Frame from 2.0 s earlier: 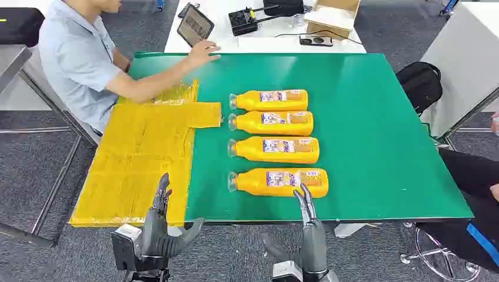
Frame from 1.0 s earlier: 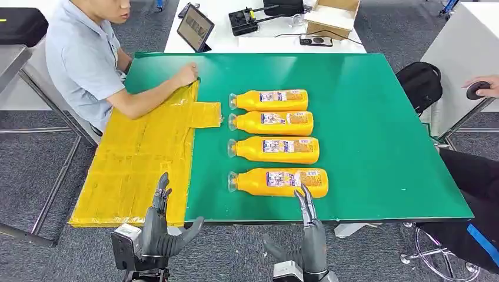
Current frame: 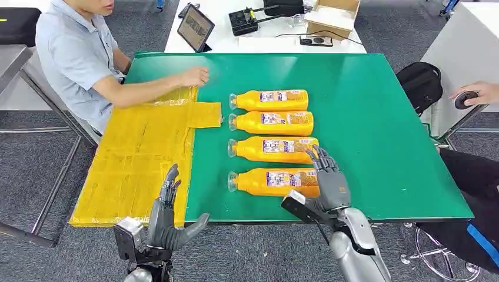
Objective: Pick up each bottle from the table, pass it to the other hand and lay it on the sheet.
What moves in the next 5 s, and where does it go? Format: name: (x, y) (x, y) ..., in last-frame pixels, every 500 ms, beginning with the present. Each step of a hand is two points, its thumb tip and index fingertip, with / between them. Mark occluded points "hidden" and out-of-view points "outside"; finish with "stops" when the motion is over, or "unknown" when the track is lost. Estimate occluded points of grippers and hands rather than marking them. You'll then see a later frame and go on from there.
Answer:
orange detergent bottle: (279, 182) (277, 178) (276, 175) (270, 170) (259, 173) (250, 173) (252, 160) (217, 166) (180, 182) (172, 184) (172, 182)
left robot hand: (207, 214)/(175, 165) (211, 214)/(181, 164) (209, 215)/(180, 166) (206, 214)/(176, 166) (200, 209)/(168, 164) (198, 207)/(166, 164) (213, 220)/(188, 168) (220, 217)/(197, 167) (218, 206)/(196, 152) (213, 203)/(194, 155) (208, 200)/(194, 165)
right robot hand: (292, 198)/(307, 150) (285, 191)/(296, 152) (284, 189)/(291, 151) (277, 189)/(281, 158) (271, 195)/(274, 163) (265, 197)/(269, 165) (264, 187)/(276, 154) (233, 193)/(240, 156) (206, 212)/(206, 167) (197, 222)/(195, 169) (195, 234)/(197, 172)
human hand (man in light blue shirt) on the left: (204, 74)/(209, 74) (205, 79)/(210, 79) (206, 79)/(211, 80) (206, 79)/(210, 80) (205, 79)/(210, 80) (205, 79)/(210, 80) (205, 79)/(210, 80) (205, 79)/(210, 79) (203, 77)/(208, 78) (162, 49)/(166, 47) (120, 36)/(124, 33)
human hand (operator's right hand) on the right: (465, 103)/(451, 97) (458, 107)/(445, 101) (465, 111)/(455, 103) (467, 113)/(458, 106) (480, 102)/(466, 99) (491, 101)/(474, 101) (493, 138)/(481, 137) (497, 159)/(490, 159) (497, 168)/(491, 170) (496, 161)/(489, 165) (497, 152)/(490, 154)

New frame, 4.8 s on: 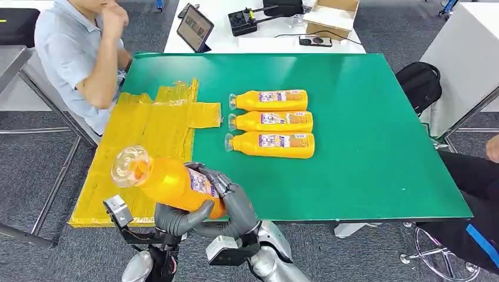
orange detergent bottle: (172, 183) (172, 180) (160, 163) (154, 154) (139, 158) (138, 160) (140, 161) (141, 162) (142, 163) (142, 163) (148, 131)
orange detergent bottle: (271, 145) (271, 145) (271, 145) (271, 145) (271, 145) (271, 145) (273, 152) (274, 161) (276, 170) (276, 176) (275, 178)
left robot hand: (211, 203)/(196, 164) (204, 197)/(189, 165) (186, 181)/(158, 157) (161, 169)/(154, 140) (143, 171)/(142, 142) (139, 177)/(144, 143) (141, 163)/(133, 126) (144, 144)/(119, 105) (147, 125)/(104, 83) (130, 145)/(68, 103) (121, 164)/(49, 120)
right robot hand: (193, 227)/(190, 166) (200, 245)/(208, 180) (221, 251)/(223, 176) (228, 246)/(224, 170) (226, 248)/(218, 172) (225, 245)/(215, 172) (221, 244)/(215, 173) (216, 244)/(215, 176) (212, 244)/(214, 178) (256, 218)/(263, 165) (293, 196)/(304, 154)
human hand (man in light blue shirt) on the left: (106, 11)/(108, 4) (142, 74)/(147, 76) (143, 90)/(147, 94) (143, 90)/(148, 94) (143, 65)/(148, 67) (193, 84)/(201, 83) (210, 111)/(221, 109) (216, 138)/(231, 134) (222, 165)/(241, 160) (193, 154)/(205, 161) (170, 116)/(176, 129)
human hand (operator's right hand) on the right: (497, 152)/(490, 154) outside outside outside (498, 128)/(497, 134) (498, 128)/(497, 135) (495, 120)/(490, 123) (490, 110)/(481, 108) (486, 100)/(473, 92) (468, 100)/(456, 91) (448, 103)/(437, 97)
human hand (operator's left hand, red bracelet) on the right: outside outside (494, 191)/(476, 196) (444, 193)/(426, 198) (438, 187)/(418, 194) (456, 178)/(428, 185) outside outside outside outside outside

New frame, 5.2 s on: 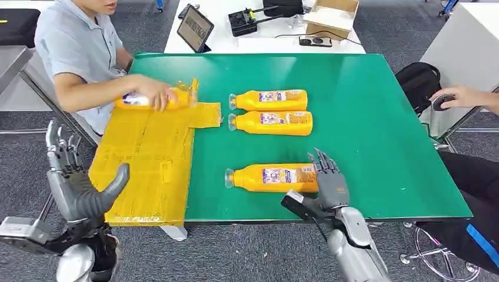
orange detergent bottle: (275, 178) (274, 173) (271, 173) (267, 165) (264, 162) (263, 157) (248, 156) (213, 172) (195, 186) (201, 184) (202, 181)
left robot hand: (126, 165)/(54, 120) (145, 157)/(84, 110) (152, 155)/(97, 109) (160, 158)/(109, 110) (164, 161)/(118, 112) (179, 180)/(140, 134) (202, 204)/(171, 157) (217, 209)/(190, 154) (223, 204)/(202, 149) (227, 200)/(213, 158) (226, 198)/(208, 157)
right robot hand: (295, 195)/(309, 153) (292, 189)/(302, 149) (287, 186)/(296, 149) (284, 178)/(290, 150) (281, 175)/(287, 150) (277, 181)/(288, 152) (264, 190)/(280, 154) (237, 203)/(243, 161) (216, 213)/(212, 168) (214, 212)/(213, 164) (214, 211)/(215, 157)
human hand (man in light blue shirt) on the left: (168, 90)/(176, 99) (176, 92)/(182, 93) (184, 107)/(189, 108) (183, 115)/(188, 117) (183, 118)/(187, 120) (182, 117)/(188, 119) (183, 114)/(189, 114) stops
human hand (operator's right hand) on the right: (441, 106)/(430, 100) (437, 122)/(423, 115) (433, 131)/(424, 122) (436, 131)/(426, 125) (456, 115)/(442, 114) (478, 122)/(463, 123) (490, 156)/(477, 156) (495, 185)/(485, 183) (497, 191)/(490, 191) (496, 184)/(488, 187) (493, 171)/(480, 178)

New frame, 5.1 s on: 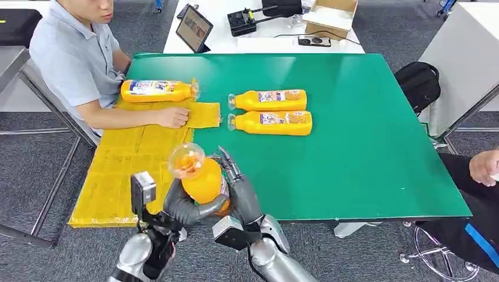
orange detergent bottle: (202, 181) (168, 160) (155, 151) (167, 157) (171, 161) (174, 168) (175, 169) (175, 169) (174, 169) (166, 145) (158, 120)
orange detergent bottle: (271, 123) (271, 123) (271, 123) (271, 123) (271, 123) (271, 123) (275, 125) (283, 142) (281, 171) stops
left robot hand: (226, 198)/(207, 157) (188, 171)/(159, 147) (166, 164)/(160, 132) (177, 173)/(179, 138) (181, 178)/(185, 144) (196, 186)/(199, 146) (209, 179)/(202, 134) (192, 164)/(162, 121) (153, 175)/(104, 142) (153, 175)/(98, 139) (153, 174)/(91, 136)
right robot hand: (214, 210)/(215, 155) (220, 206)/(222, 151) (220, 206)/(217, 152) (217, 208)/(211, 151) (215, 208)/(210, 152) (216, 207)/(211, 153) (214, 207)/(211, 152) (221, 213)/(231, 158) (250, 220)/(276, 175) (269, 214)/(287, 170) (287, 207)/(299, 165)
human hand (man in light blue shirt) on the left: (185, 111)/(190, 112) (185, 111)/(191, 112) (186, 111)/(191, 112) (186, 111)/(190, 113) (185, 111)/(190, 113) (198, 113)/(206, 111) (226, 124)/(238, 116) (239, 143)/(250, 144) (234, 150)/(237, 167) (208, 143)/(212, 157) (183, 137)/(187, 146)
human hand (operator's right hand) on the right: (493, 168)/(479, 176) (485, 162)/(472, 173) (483, 158)/(472, 171) (482, 159)/(470, 171) (481, 158)/(469, 170) (485, 159)/(473, 172) (488, 146)/(478, 156) (492, 117)/(483, 116) (487, 101)/(475, 91) (468, 108)/(456, 98) (450, 116)/(437, 105)
human hand (operator's left hand, red bracelet) on the right: outside outside (483, 192)/(464, 201) (464, 196)/(446, 207) (481, 190)/(456, 203) (491, 187)/(473, 194) outside outside outside outside outside

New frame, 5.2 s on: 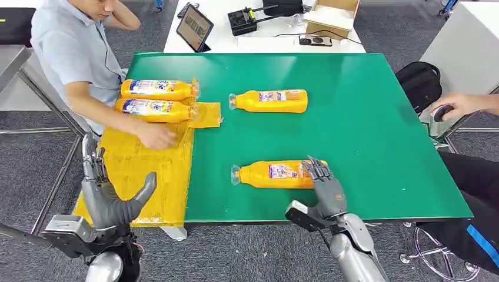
orange detergent bottle: (281, 175) (279, 172) (278, 169) (275, 167) (268, 166) (250, 165) (245, 159) (226, 149) (207, 142) (198, 149) (179, 160)
left robot hand: (154, 174)/(89, 135) (168, 171)/(111, 128) (170, 170)/(115, 127) (171, 169)/(118, 126) (172, 167)/(119, 125) (184, 177)/(143, 134) (201, 194)/(170, 148) (215, 204)/(187, 153) (225, 209)/(199, 155) (221, 201)/(193, 151) (214, 187)/(178, 133)
right robot hand: (295, 204)/(303, 163) (293, 192)/(303, 152) (294, 186)/(304, 148) (294, 182)/(301, 149) (291, 181)/(294, 155) (274, 189)/(279, 157) (267, 187)/(276, 152) (245, 182)/(258, 146) (222, 179)/(237, 141) (211, 185)/(226, 145) (196, 202)/(209, 156)
human hand (man in light blue shirt) on the left: (172, 134)/(177, 142) (172, 139)/(179, 144) (172, 140)/(178, 145) (172, 141)/(178, 145) (173, 141)/(179, 145) (172, 140)/(178, 145) (172, 140)/(178, 145) (172, 140)/(178, 145) (171, 140)/(177, 145) (166, 141)/(172, 146) (154, 140)/(160, 146)
human hand (operator's right hand) on the right: (443, 118)/(430, 108) (433, 116)/(421, 107) (428, 127)/(419, 118) (439, 124)/(428, 118) (459, 115)/(443, 111) (480, 115)/(468, 122) (492, 151)/(483, 158) (496, 173)/(492, 178) (498, 185)/(497, 191) outside (498, 185)/(497, 191)

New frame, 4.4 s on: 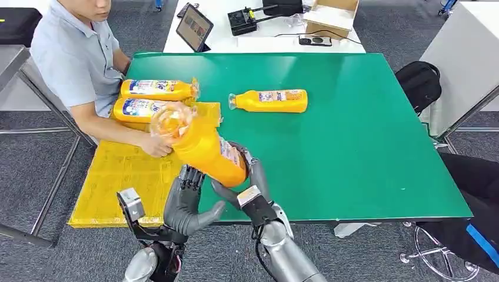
orange detergent bottle: (202, 146) (182, 158) (173, 166) (180, 170) (167, 162) (149, 153) (150, 156) (157, 160) (160, 163) stops
orange detergent bottle: (269, 101) (269, 101) (269, 101) (269, 101) (269, 101) (269, 101) (269, 101) (269, 101) (269, 101) (269, 101) (271, 134)
left robot hand: (223, 203)/(196, 154) (215, 190)/(181, 136) (210, 185)/(178, 133) (209, 195)/(195, 151) (193, 178)/(169, 148) (165, 167)/(143, 141) (155, 172)/(150, 140) (163, 177)/(163, 142) (176, 180)/(175, 140) (189, 182)/(187, 138) (164, 173)/(125, 141)
right robot hand: (214, 182)/(230, 143) (199, 198)/(212, 154) (191, 211)/(203, 160) (195, 219)/(206, 160) (236, 202)/(241, 153) (252, 201)/(256, 150) (250, 201)/(249, 150) (247, 200)/(245, 150) (246, 199)/(243, 149) (244, 198)/(241, 149) (260, 207)/(276, 157)
human hand (man in light blue shirt) on the left: (168, 141)/(174, 146) (157, 140)/(163, 146) (148, 138)/(154, 145) (143, 136)/(148, 142) (104, 144)/(96, 155) (99, 152)/(92, 162) (99, 153)/(92, 162) (113, 142)/(108, 149) (146, 116)/(149, 116) (180, 90)/(190, 83) (205, 135)/(223, 131)
human hand (operator's right hand) on the right: outside outside (496, 176)/(492, 182) (490, 151)/(479, 161) (480, 135)/(471, 146) (483, 137)/(475, 148) (484, 141)/(477, 151) (486, 138)/(479, 147) (492, 130)/(487, 137) (497, 122)/(494, 127) (496, 109)/(488, 108)
human hand (operator's left hand, red bracelet) on the right: outside outside outside outside outside (490, 210)/(480, 217) (477, 198)/(458, 207) (476, 196)/(454, 205) outside outside outside

